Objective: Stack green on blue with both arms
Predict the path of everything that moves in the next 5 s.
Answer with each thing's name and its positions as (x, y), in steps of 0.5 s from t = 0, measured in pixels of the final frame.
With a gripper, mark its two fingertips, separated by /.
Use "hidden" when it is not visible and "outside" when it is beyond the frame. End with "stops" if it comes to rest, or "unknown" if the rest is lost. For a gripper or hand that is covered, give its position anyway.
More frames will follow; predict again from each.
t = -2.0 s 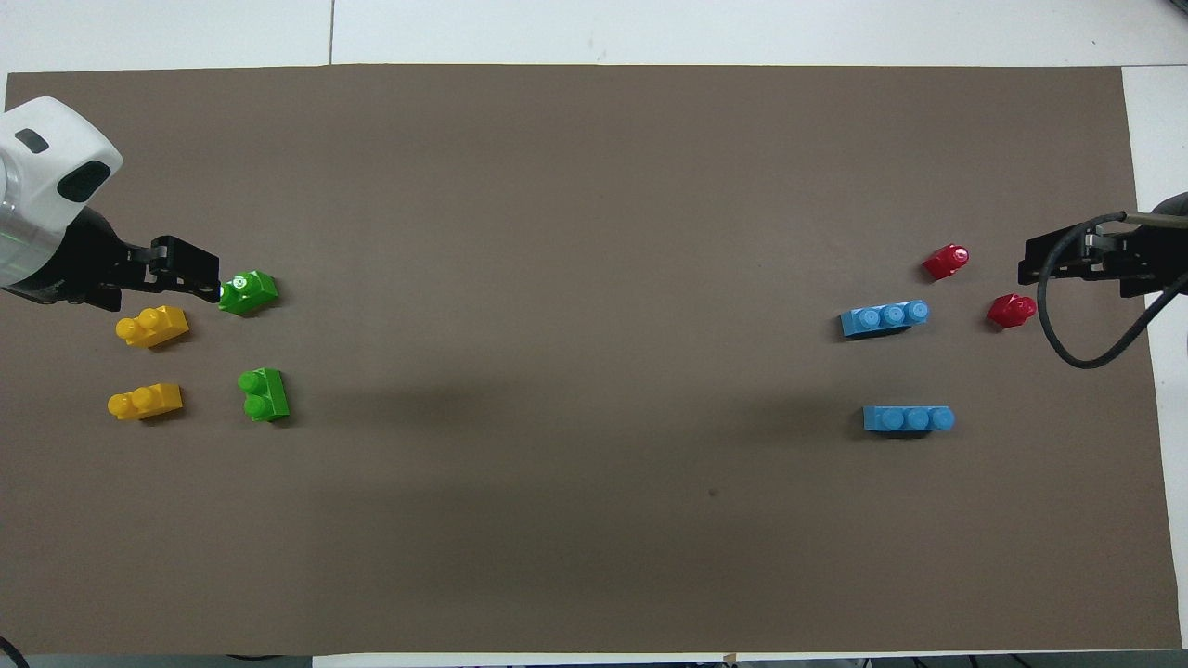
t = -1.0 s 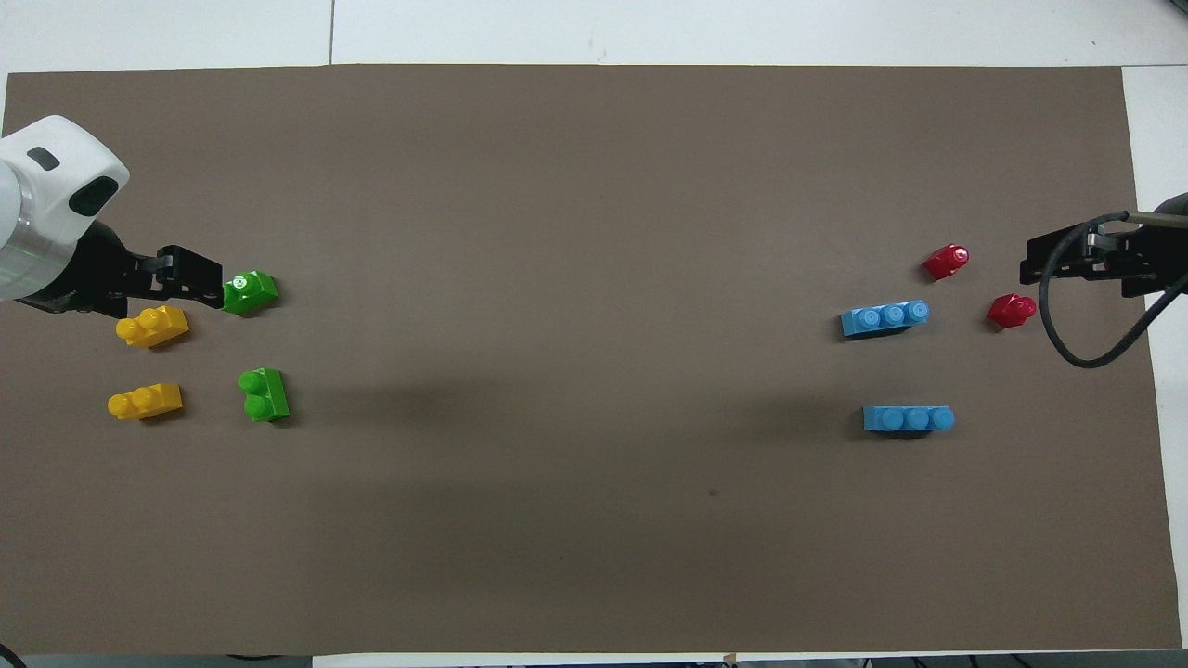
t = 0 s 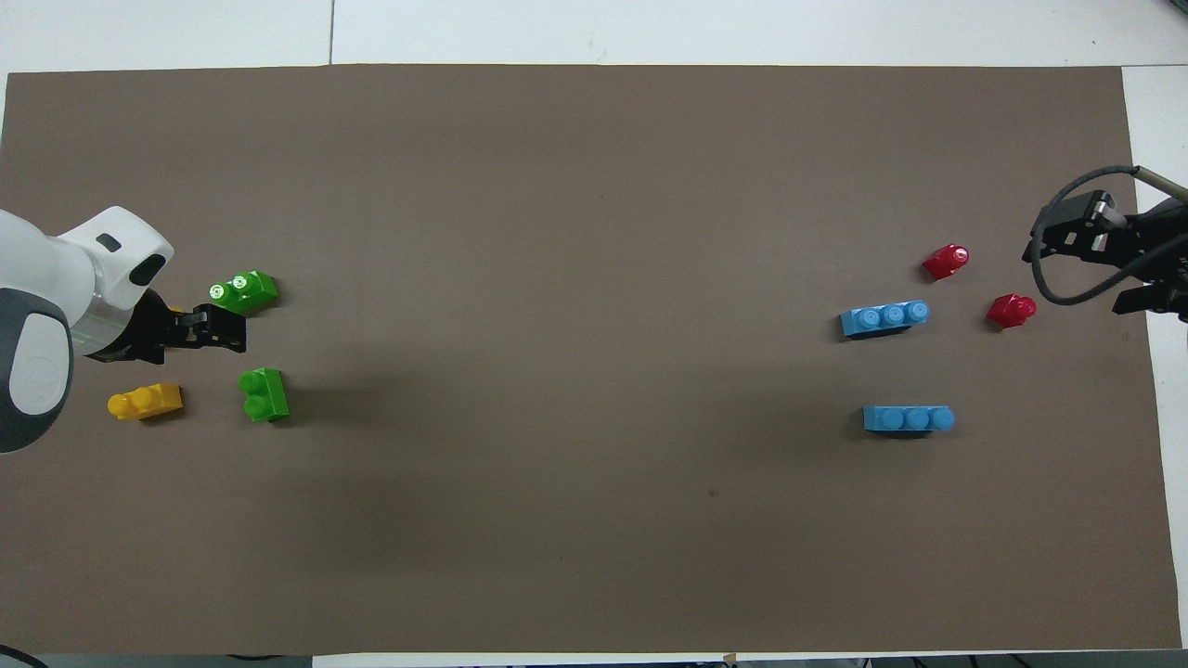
green brick: (264, 395) (264, 395) (264, 395) (264, 395) (261, 393) (245, 382) (287, 372) (314, 358) (337, 348) (348, 344) (351, 343)
long blue brick: (884, 319) (884, 319) (884, 319) (884, 319) (884, 319) (884, 319) (884, 319) (884, 319) (884, 318) (824, 312) (702, 301)
robot's left gripper: (235, 340)/(158, 352) (258, 362)/(186, 375) (277, 380)/(209, 393) (282, 387)/(227, 399) (270, 391)/(246, 397) (252, 369)/(227, 376) (298, 353)/(275, 369) (317, 333)/(300, 355) (339, 328)/(327, 352) (349, 326)/(338, 351) (350, 325)/(340, 350)
robot's right gripper: (1118, 299)/(1033, 252) (1052, 320)/(1008, 241) (1012, 315)/(983, 238) (964, 320)/(936, 252) (941, 330)/(917, 265) (933, 343)/(908, 280) (925, 348)/(900, 287) (915, 342)/(896, 286) (914, 335)/(902, 292) (905, 308)/(901, 285) (769, 269)/(766, 243)

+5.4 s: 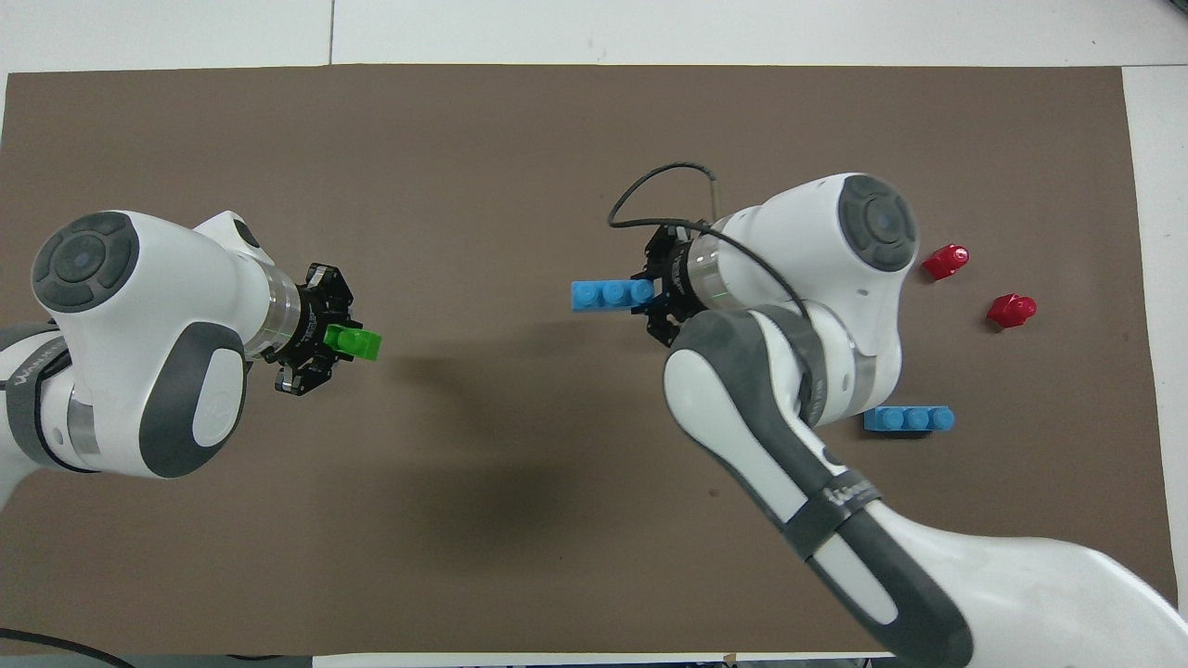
green brick: (353, 341) (392, 341) (435, 315) (494, 319) (538, 326) (560, 332) stops
long blue brick: (614, 293) (574, 332) (577, 339) stops
robot's left gripper: (350, 324)/(343, 350) (382, 326)/(385, 353) (427, 302)/(435, 328) (494, 296)/(502, 322) (531, 319)/(536, 345) (555, 315)/(559, 340) (568, 327)/(572, 352) (565, 327)/(567, 352) (564, 329)/(565, 353) (564, 329)/(564, 355) (545, 310)/(547, 376)
robot's right gripper: (633, 310)/(632, 284) (592, 347)/(592, 322) (597, 351)/(598, 327) stops

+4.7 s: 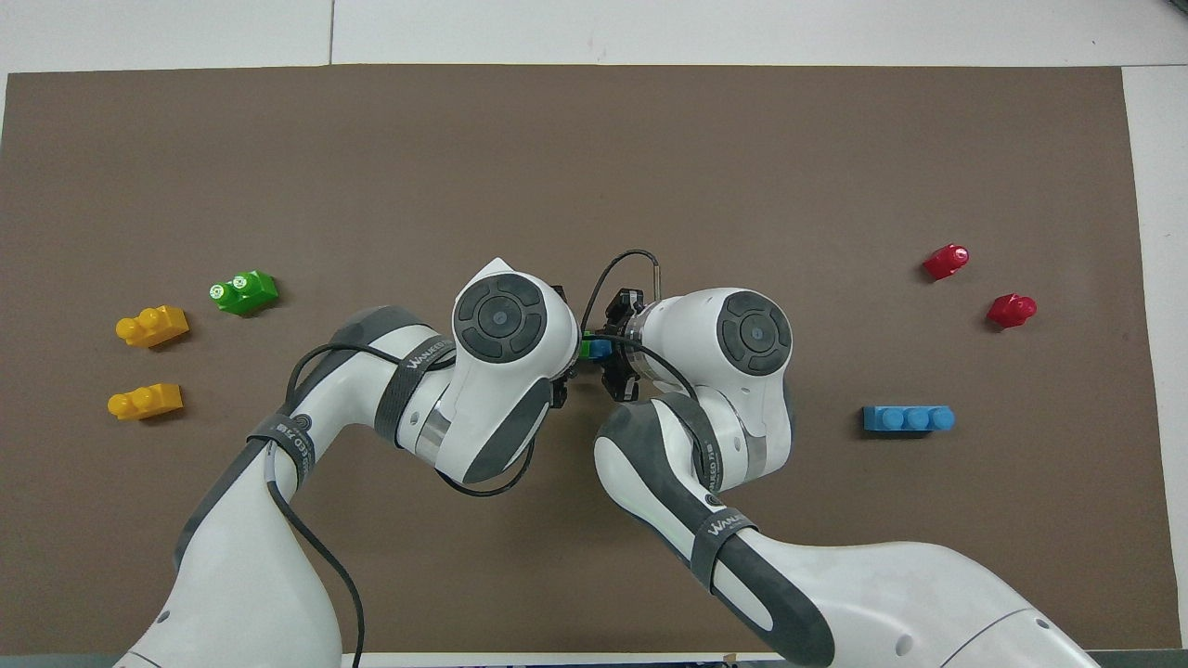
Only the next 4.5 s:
robot's left gripper: (558, 330)/(558, 370) (527, 296)/(531, 364) (434, 275)/(431, 348) (363, 272)/(340, 347) (273, 299)/(217, 364) (228, 312)/(155, 359) (201, 313)/(117, 343) (213, 304)/(126, 326) (211, 300)/(122, 310) (202, 292)/(111, 300)
robot's right gripper: (599, 357)/(600, 334) (601, 355)/(603, 326) (601, 367)/(605, 302) (620, 350)/(626, 284) (724, 300)/(711, 228) (880, 279)/(829, 220) (1044, 298)/(958, 264) (1096, 316)/(999, 303) (1108, 317)/(1010, 306) (1113, 317)/(1013, 306)

